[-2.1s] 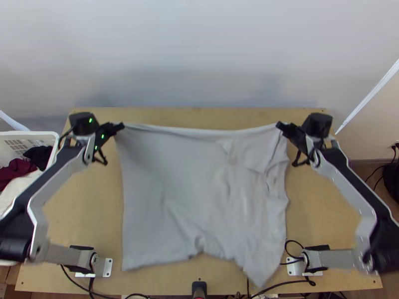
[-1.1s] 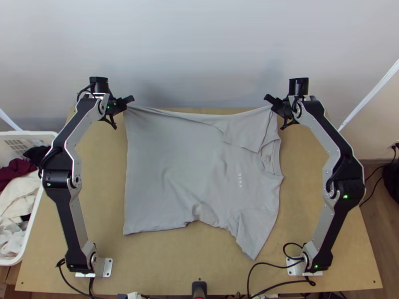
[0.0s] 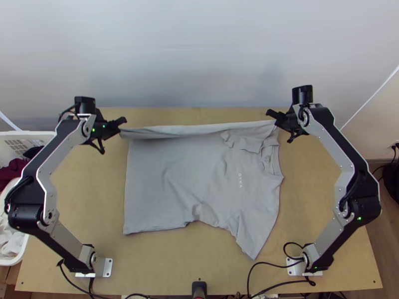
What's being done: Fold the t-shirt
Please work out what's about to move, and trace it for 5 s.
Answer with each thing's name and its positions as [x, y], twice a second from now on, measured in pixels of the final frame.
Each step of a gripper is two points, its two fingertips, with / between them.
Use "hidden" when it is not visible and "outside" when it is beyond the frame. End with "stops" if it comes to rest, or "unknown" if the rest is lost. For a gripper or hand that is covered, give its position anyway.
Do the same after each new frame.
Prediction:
robot's left gripper: [112, 134]/[130, 124] [113, 148]/[131, 138] [123, 152]/[123, 152] [118, 148]/[118, 148] [111, 152]/[111, 152] [110, 157]/[110, 157] [111, 162]/[111, 162] [123, 213]/[123, 213] [120, 229]/[120, 229] [125, 230]/[125, 230] [124, 226]/[124, 226]
robot's right gripper: [276, 120]/[281, 123] [278, 135]/[283, 137] [280, 150]/[280, 150] [286, 153]/[286, 153] [289, 201]/[289, 201] [278, 216]/[278, 216] [274, 219]/[274, 219] [277, 215]/[277, 215] [268, 209]/[291, 212] [270, 208]/[293, 211] [289, 210]/[289, 210]

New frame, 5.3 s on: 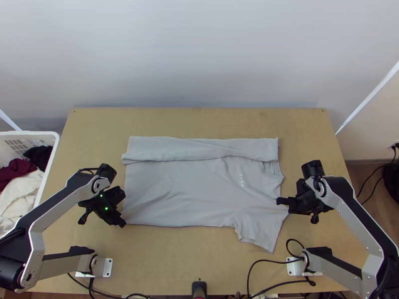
light grey t-shirt: [206, 184] [208, 179] [206, 167] [204, 158] [203, 156] [203, 156] [203, 156] [204, 156] [185, 157] [171, 158] [181, 157]
robot's left gripper: [117, 223]/[117, 223] [123, 187]/[123, 187] [121, 167]/[121, 167] [124, 143]/[124, 143] [124, 142]/[124, 142] [120, 130]/[120, 130] [120, 148]/[120, 148] [137, 152]/[137, 152] [142, 153]/[142, 153] [98, 153]/[98, 153] [152, 135]/[152, 135]
robot's right gripper: [289, 211]/[289, 211] [279, 194]/[298, 196] [278, 169]/[296, 171] [278, 143]/[283, 144] [282, 135]/[282, 135] [286, 110]/[286, 110] [282, 108]/[282, 108] [286, 102]/[286, 102] stops

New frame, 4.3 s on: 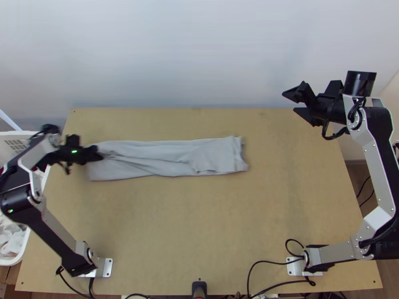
light grey t-shirt: [166, 158] [177, 157] [188, 156] [198, 155] [198, 156] [198, 156] [198, 157] [210, 148] [221, 140] [247, 126] [280, 126]
robot's left gripper: [105, 157]/[105, 157] [127, 137]/[127, 137] [183, 138]/[183, 138] [211, 144]/[211, 144] [232, 141]/[232, 141] [202, 112]/[202, 112] [181, 100]/[181, 100] [171, 95]/[171, 95] [167, 94]/[167, 94] stops
robot's right gripper: [288, 99]/[288, 99] [287, 102]/[287, 102] [289, 101]/[289, 101] [289, 103]/[289, 103] [276, 119]/[276, 119] [241, 144]/[241, 144] [230, 152]/[230, 152] [225, 155]/[225, 155] [246, 135]/[246, 135] [275, 124]/[275, 124] [313, 135]/[313, 135]

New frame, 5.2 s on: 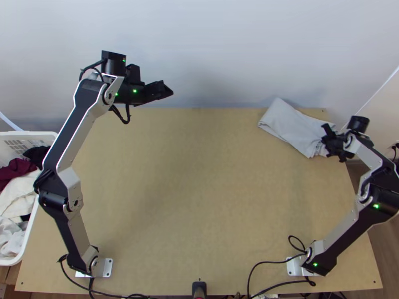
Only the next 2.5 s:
light grey t-shirt: [295, 128] [305, 133] stops
robot's left gripper: [168, 95]/[168, 95] [168, 94]/[168, 94] [96, 44]/[96, 44] outside [47, 169]/[47, 169] [85, 178]/[85, 178]
robot's right gripper: [325, 140]/[325, 140] [338, 146]/[338, 146] [380, 96]/[380, 96] outside [347, 158]/[347, 158] [319, 179]/[319, 179]

